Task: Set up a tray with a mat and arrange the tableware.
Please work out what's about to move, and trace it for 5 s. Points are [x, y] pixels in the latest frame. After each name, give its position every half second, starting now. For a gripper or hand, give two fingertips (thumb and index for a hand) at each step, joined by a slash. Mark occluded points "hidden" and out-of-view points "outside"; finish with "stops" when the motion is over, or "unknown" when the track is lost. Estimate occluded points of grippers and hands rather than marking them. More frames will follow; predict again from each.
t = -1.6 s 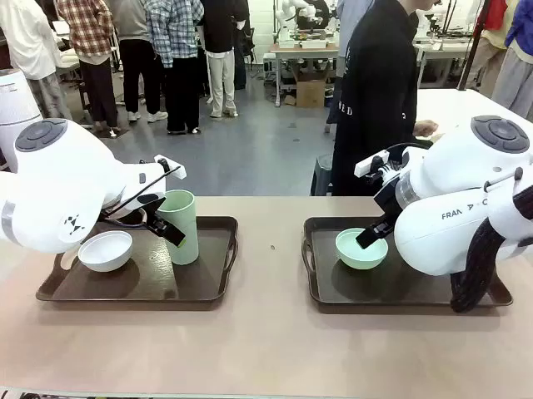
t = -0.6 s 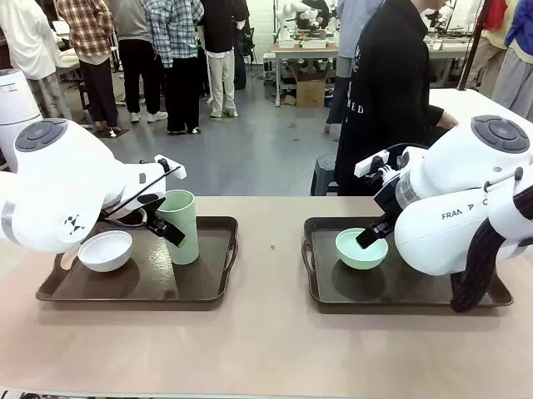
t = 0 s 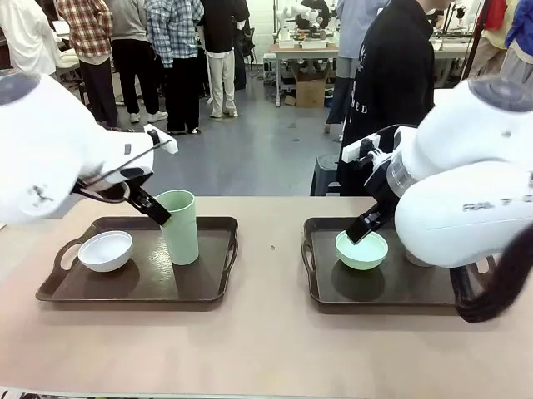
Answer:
beige cloth mat: hidden hidden [475, 102] [465, 113] [450, 124] [433, 133] [410, 132] [372, 136] [303, 138] [239, 139] [201, 148]
hand on the left: outside outside [479, 123]/[485, 129] [479, 114]/[485, 124] [462, 120]/[465, 128] [440, 123]/[443, 131] [405, 121]/[407, 131] [359, 122]/[355, 131] [289, 121]/[285, 129] [231, 120]/[226, 126] [202, 126]/[193, 132]
hand on the right: outside outside [465, 81]/[474, 80] [454, 95]/[464, 96] [443, 108]/[451, 111] [430, 119]/[437, 123] [410, 120]/[415, 125] [386, 127]/[392, 131] [322, 132]/[327, 139] [257, 136]/[261, 146] [219, 148]/[223, 159]
robot's left gripper: [167, 223]/[140, 202] [160, 232]/[132, 211] [131, 255]/[101, 243] [103, 256]/[73, 252] [23, 180]/[14, 203] [2, 167]/[11, 201] outside/[3, 219] outside stops
robot's right gripper: [385, 220]/[353, 240] [465, 250]/[416, 264] [494, 280]/[443, 279] [531, 283]/[479, 271] outside outside outside outside stops

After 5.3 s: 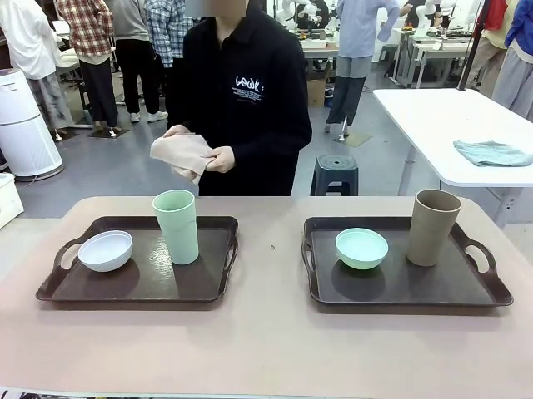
beige cloth mat: [182, 155] [162, 167] [152, 171] [147, 173] [144, 167] [151, 155] [151, 141] [156, 141] [163, 148] [170, 151] [174, 152]
hand on the left: [183, 131]/[173, 138] [154, 143]/[144, 150] [133, 149]/[126, 155] [126, 151]/[120, 157] [123, 143]/[115, 148] [129, 122]/[123, 129] [155, 108]/[149, 117] [155, 112]/[155, 121] [157, 105]/[156, 118] [153, 107]/[154, 118] [142, 112]/[143, 121]
hand on the right: [202, 155]/[206, 168] [189, 165]/[197, 179] [181, 166]/[190, 179] [178, 168]/[187, 181] [173, 166]/[182, 179] [182, 166]/[185, 176] [176, 121]/[156, 141] [166, 115]/[161, 127] [163, 116]/[165, 124] [163, 113]/[164, 122] [177, 115]/[179, 124]
robot's left gripper: outside outside outside outside outside outside outside outside [19, 176]/outside [43, 200]/[10, 204] [56, 198]/[24, 202]
robot's right gripper: outside outside outside outside outside outside [495, 212]/[508, 191] [462, 221]/[468, 216] [350, 149]/[317, 169] [291, 148]/[256, 168] [276, 159]/[247, 180]

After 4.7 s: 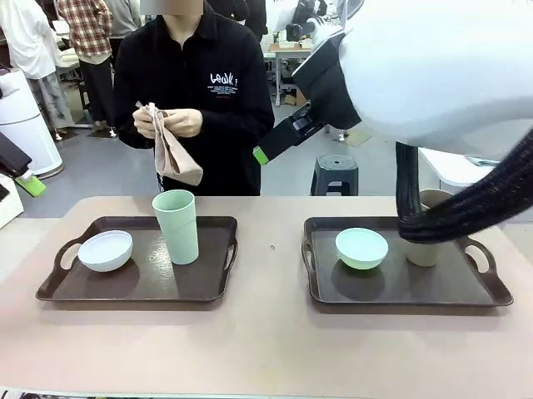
tall green cup: [178, 227] [178, 227] [178, 227] [178, 227] [178, 227] [178, 227] [178, 227] [178, 227] [177, 227] [173, 229] [168, 232]
beige cloth mat: [172, 151] [174, 153] [176, 154] [171, 153] [157, 148] [166, 154] [173, 156] [174, 159] [178, 163] [177, 160] [182, 160]
hand on the left: [150, 110]/[153, 119] [137, 114]/[136, 122] [124, 119]/[119, 125] [114, 109]/[106, 114] [106, 78]/[100, 82] [143, 86]/[146, 97] [161, 97]/[164, 106] [171, 103]/[168, 114] [174, 108]/[172, 121] [171, 111]/[168, 121] [167, 111]/[161, 122]
hand on the right: [162, 112]/[164, 121] [186, 117]/[189, 125] [210, 122]/[215, 129] [221, 134]/[226, 142] [210, 158]/[217, 169] [184, 114]/[185, 121] [166, 97]/[170, 103] [171, 105]/[176, 117] [179, 111]/[181, 125] [183, 105]/[181, 114] [195, 112]/[196, 121]
robot's left gripper: [39, 194]/[6, 198] [73, 201]/[41, 206] [77, 201]/[45, 205] [83, 214]/[46, 210] [82, 217]/[44, 211] [86, 221]/[50, 215] [92, 226]/[61, 220] [94, 226]/[63, 221] [97, 228]/[66, 224] [101, 233]/[71, 229] [103, 241]/[74, 237]
robot's right gripper: [296, 137]/[259, 158] [257, 173]/[236, 192] [245, 171]/[229, 189] [228, 195]/[232, 215] [223, 196]/[228, 216] [221, 204]/[220, 222] [209, 213]/[203, 228] [198, 218]/[193, 233] [196, 222]/[194, 238] [179, 225]/[178, 241] [168, 231]/[167, 247]

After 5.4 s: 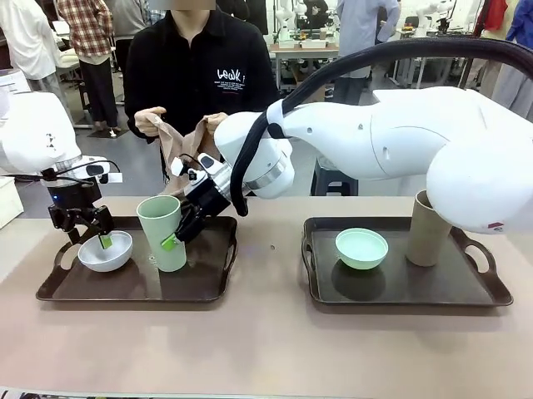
white bowl: [106, 251] [106, 251] [108, 247] [103, 239] [89, 204] [74, 185] [76, 187] stops
tall green cup: [163, 234] [161, 234] [161, 234] [156, 217] [140, 158] [146, 145] [143, 144] stops
beige cloth mat: [185, 160] [179, 165] [175, 162] [180, 150] [180, 149] [155, 189] [139, 240] [132, 273] stops
hand on the left: [164, 111]/[156, 122] [145, 111]/[149, 125] [119, 105]/[126, 118] [107, 92]/[114, 104] [99, 94]/[103, 106] [64, 161]/[60, 171] [33, 237]/[29, 248] [40, 257]/[32, 269] [87, 212]/[75, 222] [120, 199]/[111, 205] [172, 196]/[163, 201]
hand on the right: [205, 118]/[208, 126] [222, 117]/[223, 126] [236, 116]/[237, 126] [254, 109]/[252, 119] outside [220, 172]/[226, 182] [212, 233]/[221, 246] [218, 251]/[229, 266] [234, 216]/[244, 225] [238, 202]/[246, 205] [250, 197]/[259, 201]
robot's left gripper: [106, 248]/[79, 244] [98, 250]/[91, 249] [94, 246]/[91, 245] [89, 243]/[88, 243] [63, 195]/[61, 195] [56, 189]/[54, 189] stops
robot's right gripper: [164, 231]/[164, 247] [158, 240]/[158, 244] [160, 236]/[161, 245] [159, 224]/[160, 239] [143, 149]/[140, 173] [148, 146]/[145, 171] stops

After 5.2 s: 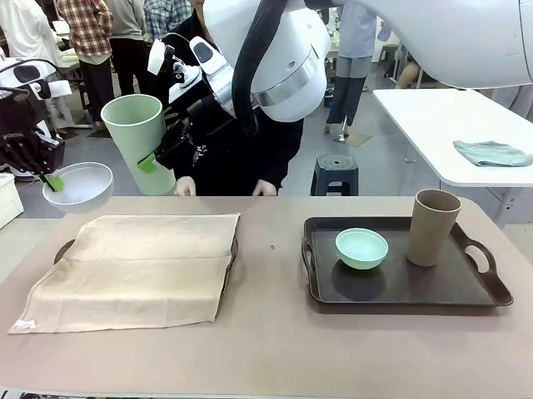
white bowl: [77, 188] [95, 209] [112, 231] [114, 229] [119, 234] [124, 239] [123, 242] stops
tall green cup: [141, 144] [158, 170] [176, 197] [177, 202] [187, 220] [190, 224] [193, 227] [194, 226] stops
hand on the left: [192, 195]/[184, 199] outside outside outside outside outside outside [337, 182]/[340, 189] [408, 155]/[410, 160] [440, 137]/[440, 143] [479, 126]/[480, 132]
hand on the right: [255, 195]/[264, 199] outside outside outside outside [321, 190]/[325, 195] [325, 179]/[327, 184] outside outside outside outside
robot's left gripper: [58, 188]/[56, 188] [64, 206]/[62, 206] [92, 235]/[90, 235] [94, 232]/[92, 232] [100, 238]/[99, 238] [107, 243]/[105, 243] [110, 245]/[97, 246] [109, 252]/[91, 253] [100, 240]/[65, 243] [77, 225]/[41, 221] [71, 182]/[34, 173]
robot's right gripper: [146, 145]/[142, 169] [156, 158]/[153, 181] [176, 196]/[175, 217] [177, 200]/[175, 220] [186, 220]/[184, 238] [189, 222]/[188, 240] [193, 226]/[192, 245] [206, 225]/[200, 243] [242, 217]/[226, 231] [281, 199]/[245, 205] [299, 151]/[245, 161]

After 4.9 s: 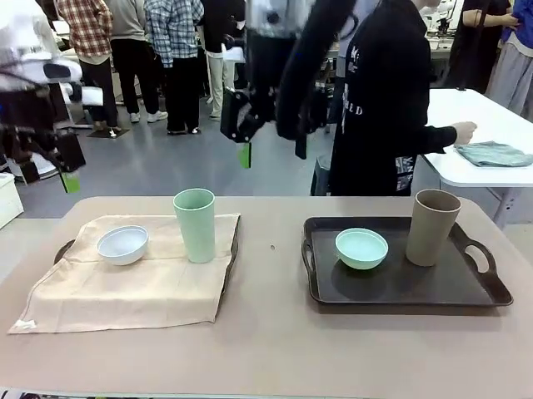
light blue cloth mat: [493, 154] [493, 154] [495, 155] [488, 141] [477, 119] [455, 88] [460, 105] [450, 121] [420, 129] [389, 136] [384, 141]
hand on the left: [475, 125]/[476, 130] [489, 132]/[492, 138] [493, 141]/[499, 143] [492, 120]/[499, 123] [489, 92]/[496, 95] [474, 70]/[480, 75] [468, 94]/[475, 102] [440, 124]/[447, 138] [411, 134]/[408, 148] [378, 143]/[371, 156] [366, 140]/[359, 155]
hand on the right: outside outside outside outside outside outside [456, 114]/[463, 117] [446, 113]/[453, 118] [419, 117]/[425, 122] [390, 121]/[398, 126] [390, 142]/[393, 149]
robot's left gripper: [72, 192]/[36, 183] [73, 199]/[37, 191] [74, 198]/[37, 190] [87, 172]/[53, 174] [78, 133]/[60, 156] [74, 127]/[59, 156] outside outside stops
robot's right gripper: [300, 158]/[248, 166] [300, 155]/[248, 163] [299, 155]/[248, 163] [350, 124]/[300, 110] [473, 119]/[428, 82] [518, 90]/[505, 29] outside outside outside stops

